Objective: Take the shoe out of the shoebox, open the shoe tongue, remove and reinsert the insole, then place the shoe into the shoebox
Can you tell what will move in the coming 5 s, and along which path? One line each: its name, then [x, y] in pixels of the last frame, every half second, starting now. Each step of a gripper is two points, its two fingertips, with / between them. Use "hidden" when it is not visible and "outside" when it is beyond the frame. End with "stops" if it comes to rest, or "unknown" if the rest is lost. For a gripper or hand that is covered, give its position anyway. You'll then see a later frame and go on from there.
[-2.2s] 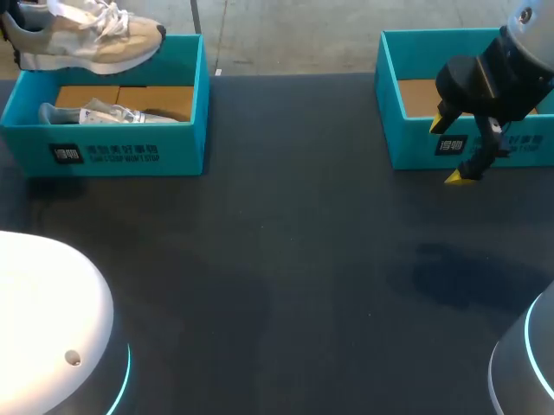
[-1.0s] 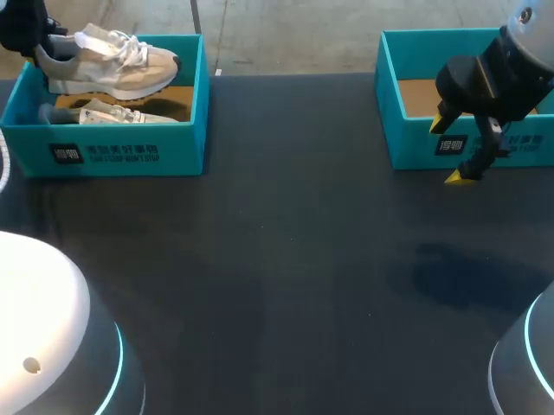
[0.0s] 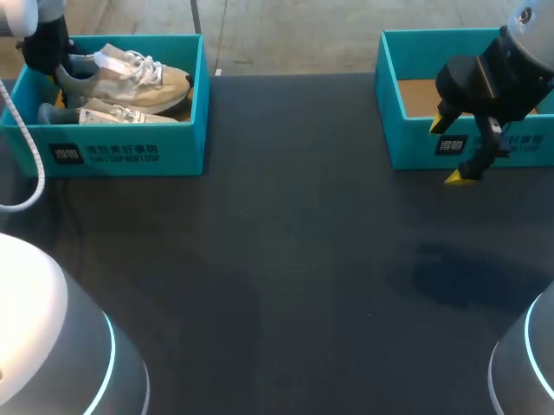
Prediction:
robot's left gripper: [64, 83]/[57, 82] [69, 91]/[62, 90] [71, 95]/[64, 94] [87, 92]/[56, 89] [80, 74]/[53, 73] [70, 66]/[43, 67] [65, 81]/[36, 81] [56, 99]/[26, 99] [56, 111]/[26, 109] [58, 121]/[29, 120] [64, 130]/[32, 128]

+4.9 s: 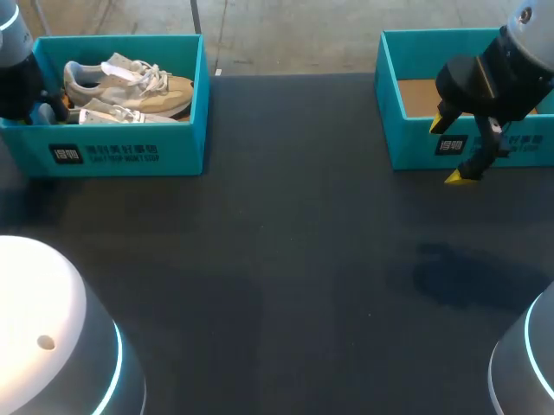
white sneaker with black logo: [111, 128] [111, 128] [106, 118] [99, 103] [90, 83] [79, 61] [77, 55] [93, 63] [120, 75] [151, 90] [186, 108]
robot's left gripper: [62, 128]/[32, 127] [57, 131]/[39, 131] [49, 131]/[41, 130] [37, 113]/[31, 112] [22, 89]/[17, 88] [9, 63]/[3, 62] [6, 59]/[0, 58] [25, 62]/[19, 61] [50, 70]/[44, 69] [70, 84]/[64, 82] [106, 98]/[100, 95]

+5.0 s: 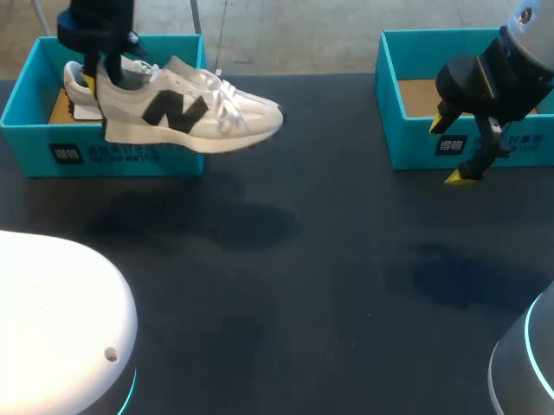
white sneaker with black logo: [186, 108] [214, 135] [215, 139] [220, 147] [238, 175] [256, 203] [278, 224] [297, 243] [303, 255] [303, 260] [303, 262]
robot's left gripper: [106, 98]/[100, 95] [129, 121]/[123, 118] [132, 126]/[126, 123] [134, 128]/[128, 125] [146, 158]/[139, 155] [169, 187]/[162, 184] [192, 209]/[186, 207] [217, 231]/[210, 229] [223, 248]/[217, 246] [230, 256]/[218, 253] [256, 252]/[211, 244]

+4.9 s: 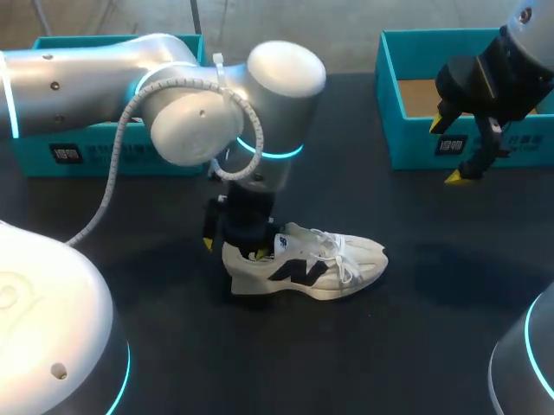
robot's left gripper: [252, 255]/[214, 247] [252, 229]/[204, 233] [232, 209]/[188, 232] [200, 202]/[169, 238] [174, 211]/[152, 251] [156, 231]/[138, 272] [156, 233]/[138, 273] [156, 233]/[138, 273] [157, 224]/[143, 265] [167, 225]/[160, 265] [169, 237]/[160, 277]

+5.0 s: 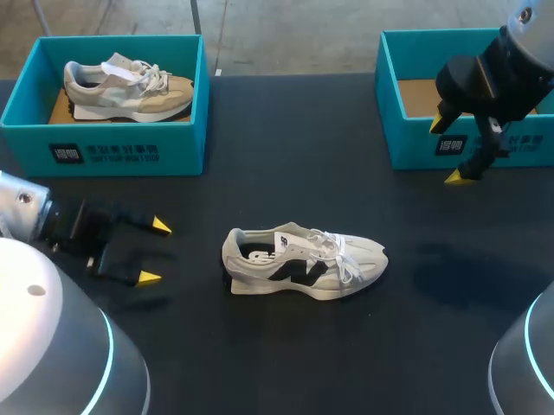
robot's left gripper: [169, 237]/[160, 277] [169, 239]/[161, 280] [169, 238]/[162, 279] [169, 238]/[162, 279] [188, 229]/[183, 268] [211, 238]/[206, 276] [229, 242]/[225, 278] [240, 245]/[236, 282] [248, 248]/[244, 284] [252, 250]/[249, 287] [253, 252]/[250, 286]

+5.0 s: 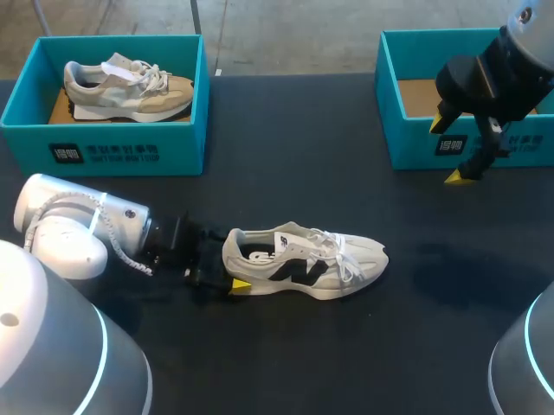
robot's right gripper: [450, 183]/[436, 138] [450, 183]/[436, 138] [417, 179]/[425, 139] [366, 191]/[396, 157] [310, 206]/[355, 181] [276, 212]/[329, 197] [258, 220]/[311, 205] [251, 236]/[302, 218] [242, 246]/[290, 227] [242, 246]/[291, 227] [255, 234]/[304, 227]

